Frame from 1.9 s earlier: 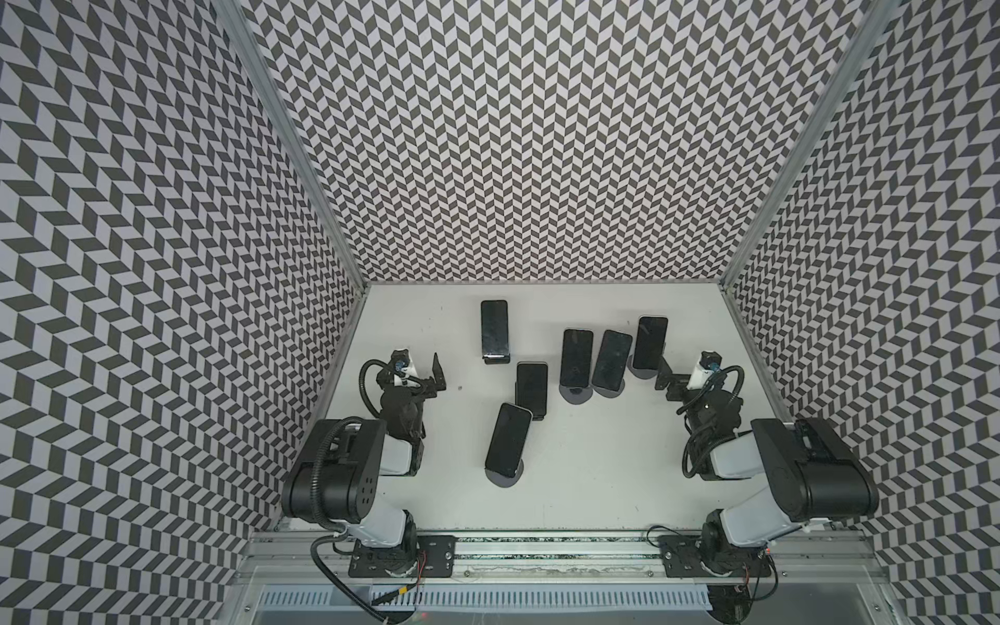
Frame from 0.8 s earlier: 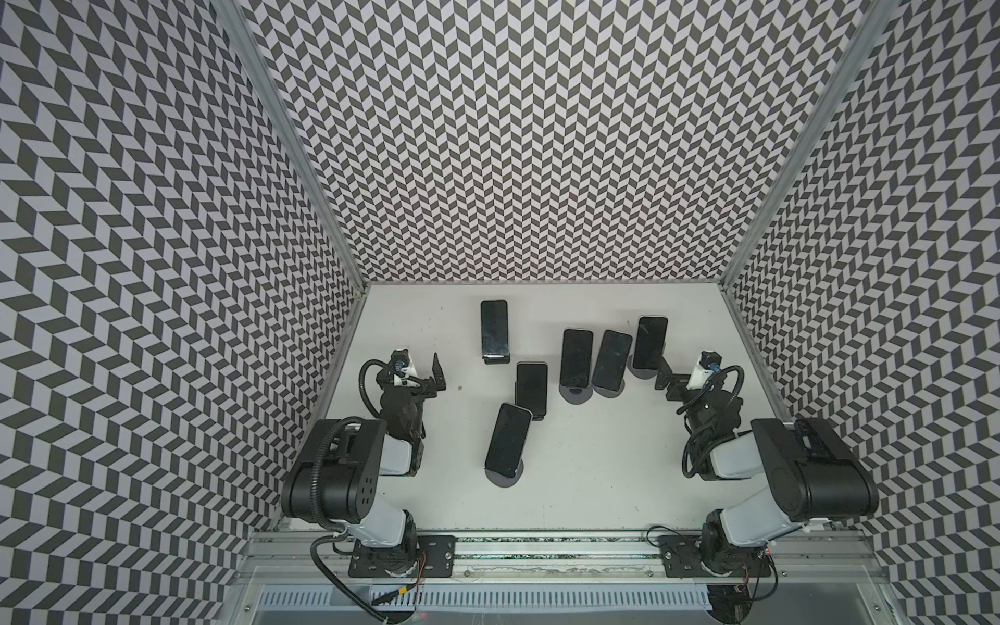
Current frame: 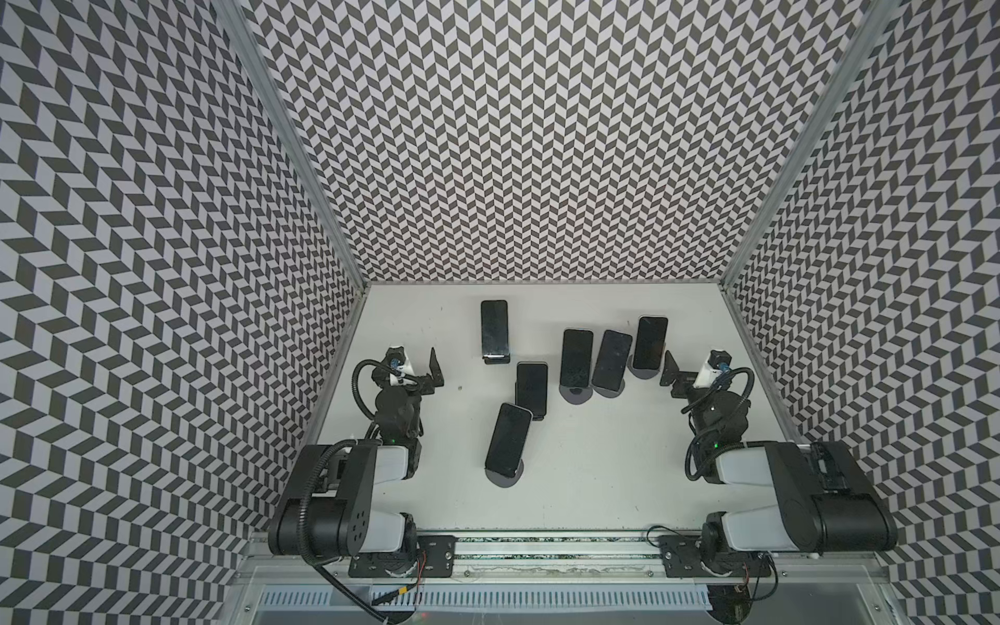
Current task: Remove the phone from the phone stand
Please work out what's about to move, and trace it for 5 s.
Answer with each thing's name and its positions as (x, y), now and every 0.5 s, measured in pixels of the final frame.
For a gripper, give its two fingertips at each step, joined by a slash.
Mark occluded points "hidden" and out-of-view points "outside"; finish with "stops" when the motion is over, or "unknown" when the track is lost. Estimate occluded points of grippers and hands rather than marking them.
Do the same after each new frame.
left gripper: (391, 347)/(433, 347) (386, 327)/(431, 325) (395, 293)/(445, 291) (424, 286)/(473, 283) (449, 299)/(493, 301) (473, 312)/(512, 319) (491, 383)/(529, 391) (501, 442)/(537, 452) (500, 457)/(536, 466) (494, 453)/(531, 461) (492, 448)/(532, 456)
right gripper: (667, 350)/(711, 350) (677, 305)/(725, 308) (674, 306)/(719, 312) (669, 327)/(704, 333) (624, 334)/(656, 333) (578, 342)/(608, 333) (575, 370)/(603, 360) (576, 393)/(603, 381) (577, 397)/(603, 384) stops

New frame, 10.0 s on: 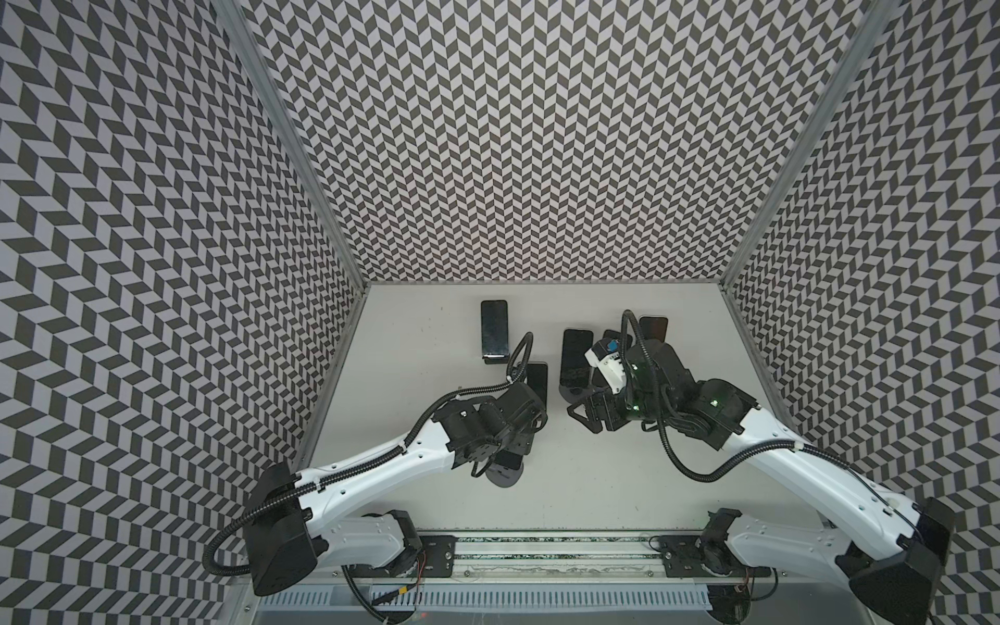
black smartphone: (509, 433) (512, 427) (533, 441) (558, 452) (588, 461) (603, 471) (615, 482) (617, 489) (613, 477) (611, 483) (599, 477)
left gripper: (492, 436)/(527, 444) (495, 428)/(530, 434) (514, 443)/(550, 448) (540, 453)/(576, 456) (571, 460)/(606, 461) (585, 469)/(622, 469) (596, 479)/(634, 478) (598, 484)/(636, 483) (594, 472)/(631, 469) (591, 475)/(631, 472) (579, 469)/(620, 466)
right gripper: (566, 411)/(591, 395) (575, 403)/(602, 391) (596, 408)/(623, 396) (622, 418)/(649, 408) (650, 433)/(678, 425) (664, 445)/(695, 439) (675, 456)/(708, 452) (683, 464)/(719, 461) (687, 463)/(722, 463) (691, 456)/(725, 458) (693, 454)/(727, 454)

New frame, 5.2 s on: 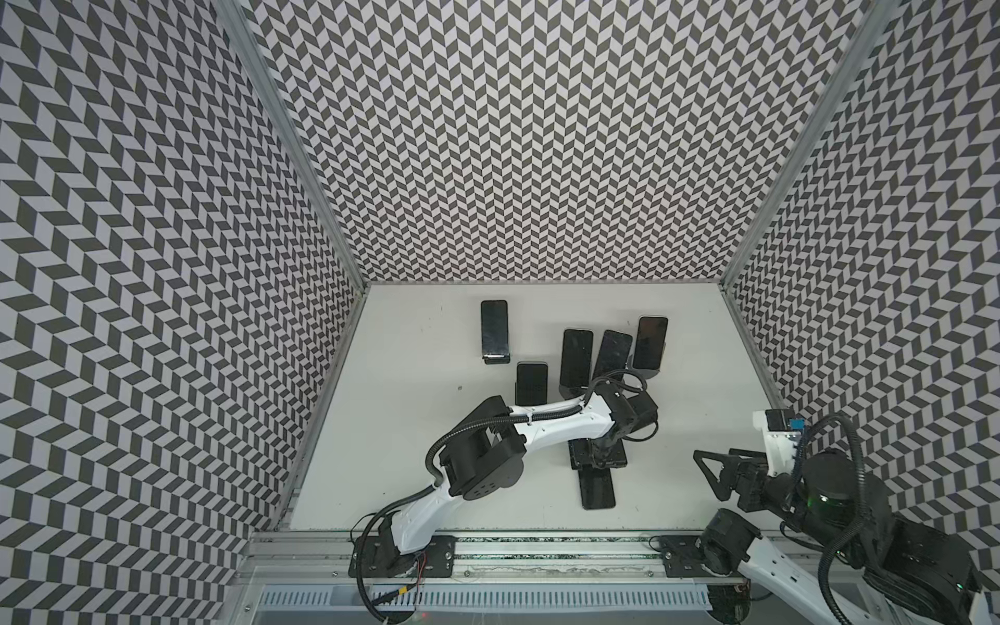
left gripper: (575, 467)/(616, 464) (573, 469)/(618, 465) (571, 471)/(621, 467) (575, 463)/(628, 458) (573, 447)/(623, 443) (523, 434)/(555, 440) (491, 429)/(516, 443) (493, 439)/(520, 454) (494, 448)/(520, 464) stops
right gripper: (694, 453)/(728, 453) (693, 453)/(729, 452) (692, 453)/(730, 450) (689, 447)/(727, 441) (668, 426)/(705, 418) (620, 412)/(650, 402) (567, 421)/(593, 410) (539, 424)/(562, 413) (531, 418)/(553, 408) (529, 411)/(550, 401) (526, 409)/(548, 400)

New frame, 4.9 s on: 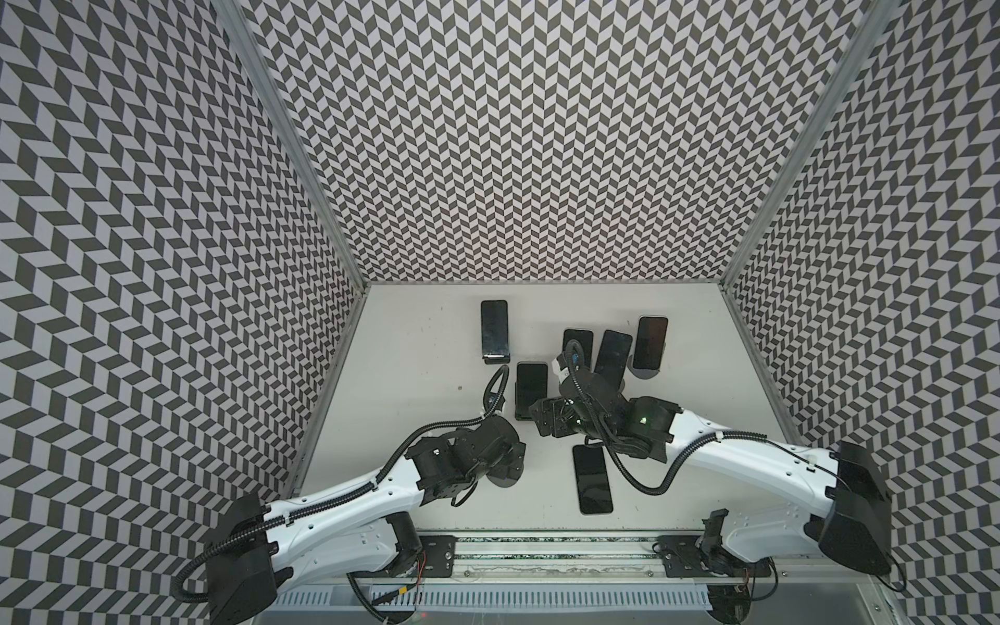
grey round-base phone stand: (505, 463) (505, 463) (505, 463) (505, 463) (504, 461) (502, 458) (496, 447) (474, 416) (450, 381) (428, 348) (431, 349)
left gripper: (494, 450)/(523, 463) (497, 447)/(525, 458) (501, 445)/(523, 453) (502, 445)/(522, 452) (500, 444)/(521, 450) (498, 440)/(518, 446) (489, 428)/(511, 433) (465, 398)/(486, 401) (438, 364)/(458, 365) (416, 333)/(436, 333) (418, 333)/(441, 333)
right gripper: (527, 409)/(548, 400) (523, 409)/(545, 400) (523, 406)/(545, 399) (523, 408)/(545, 398) (522, 409)/(544, 400) (522, 409)/(544, 400) (522, 409)/(544, 400) (516, 402)/(538, 391) (508, 399)/(530, 385) (502, 402)/(522, 386) (500, 403)/(520, 387)

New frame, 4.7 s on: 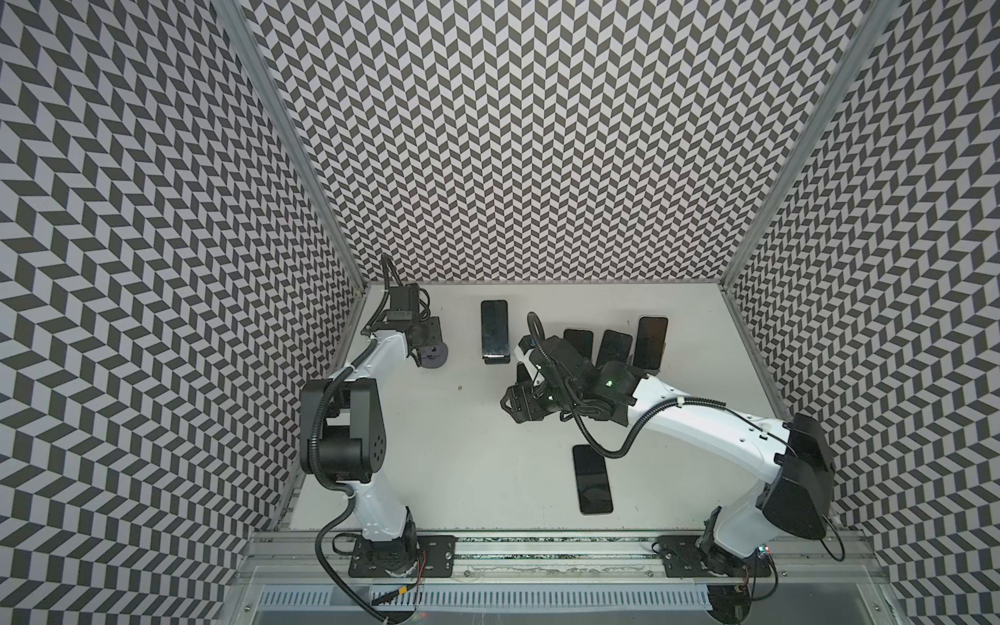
left gripper: (419, 331)/(439, 331) (417, 334)/(442, 334) (413, 334)/(447, 333) (408, 328)/(446, 324) (399, 309)/(435, 303) (414, 317)/(446, 311) (441, 341)/(469, 336) (468, 373)/(494, 371) (481, 406)/(507, 409) (481, 419)/(506, 426) (481, 422)/(505, 431)
right gripper: (500, 403)/(520, 387) (500, 403)/(520, 387) (500, 403)/(520, 387) (499, 403)/(519, 387) (498, 399)/(520, 384) (504, 393)/(526, 380) (513, 387)/(536, 376) (519, 384)/(543, 374) (521, 387)/(545, 377) stops

